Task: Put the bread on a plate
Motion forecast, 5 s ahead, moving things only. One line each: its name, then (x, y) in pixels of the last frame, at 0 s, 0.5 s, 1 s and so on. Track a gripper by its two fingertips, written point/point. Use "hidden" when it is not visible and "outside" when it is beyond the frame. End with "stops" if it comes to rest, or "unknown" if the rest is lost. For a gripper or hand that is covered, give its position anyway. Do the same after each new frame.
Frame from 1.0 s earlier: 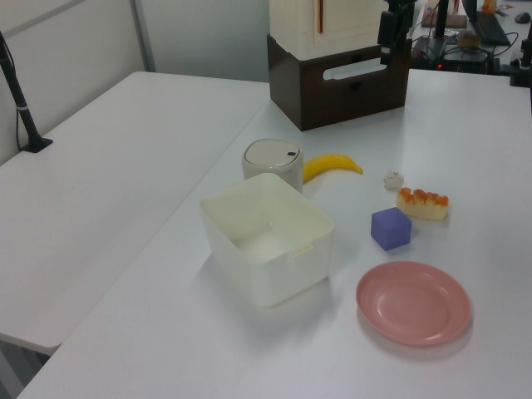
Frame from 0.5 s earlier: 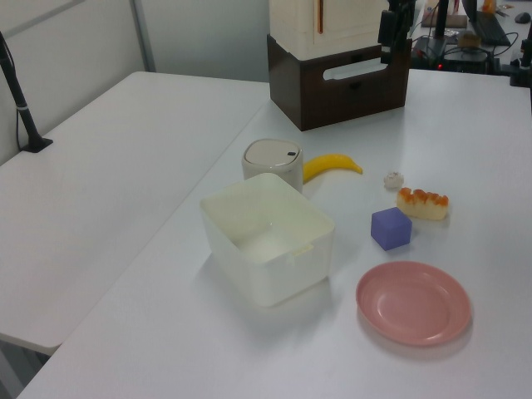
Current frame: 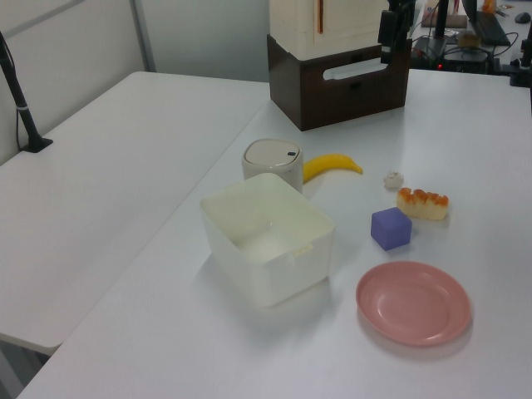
bread with orange topping: (422, 204) (422, 204) (422, 204) (422, 204) (422, 204) (422, 204) (423, 208) (424, 196) (420, 198) (411, 254) (396, 290)
gripper: (400, 51)/(386, 63) (400, 51)/(387, 63) (409, 66)/(397, 79) (423, 111)/(414, 127) (430, 161)/(424, 181) (424, 181)/(420, 202) (417, 198)/(414, 217) (417, 191)/(415, 204) (410, 187)/(408, 201) (404, 239)/(401, 260) (402, 252)/(398, 285)

